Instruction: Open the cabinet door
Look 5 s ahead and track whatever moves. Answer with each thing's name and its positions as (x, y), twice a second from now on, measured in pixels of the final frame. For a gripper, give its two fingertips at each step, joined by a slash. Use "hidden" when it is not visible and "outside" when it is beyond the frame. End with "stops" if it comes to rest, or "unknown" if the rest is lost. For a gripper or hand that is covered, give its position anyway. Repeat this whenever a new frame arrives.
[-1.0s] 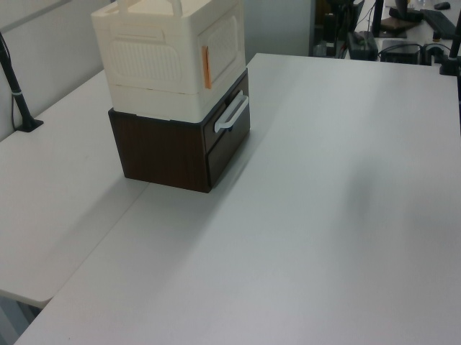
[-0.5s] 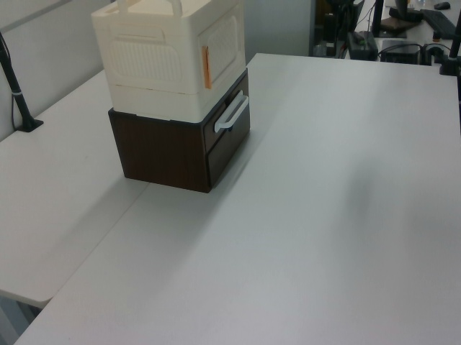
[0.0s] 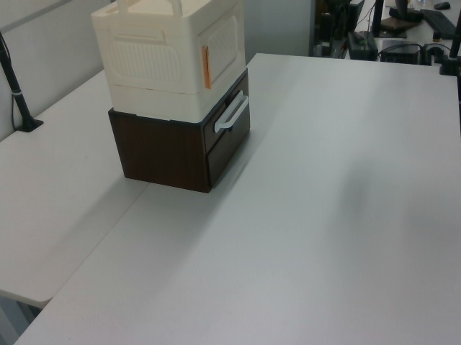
cream cabinet door with orange handle: (221, 50) (221, 50) (221, 50) (221, 50) (221, 50) (221, 50) (221, 50) (221, 50) (222, 50) (224, 51) (238, 52)
gripper: (339, 42)/(328, 56) (312, 39)/(301, 53) (274, 40)/(258, 51) (242, 38)/(227, 49) (229, 39)/(214, 54) (223, 49)/(210, 63) (218, 53)/(204, 65) (214, 56)/(203, 65) (208, 62)/(205, 65) (215, 63)/(212, 65) (255, 63)/(243, 71)

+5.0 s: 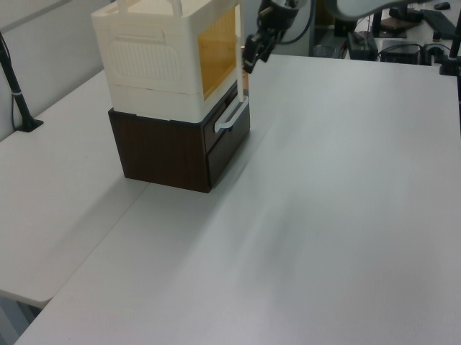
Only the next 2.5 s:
cream cabinet door with orange handle: (240, 52) (253, 50) (260, 49) (263, 48) (275, 44) (285, 38)
gripper: (260, 62)/(247, 71) (299, 31)/(283, 47) (273, 15)/(258, 28) (264, 30)/(248, 44) (279, 37)/(267, 54) (297, 44)/(286, 63)

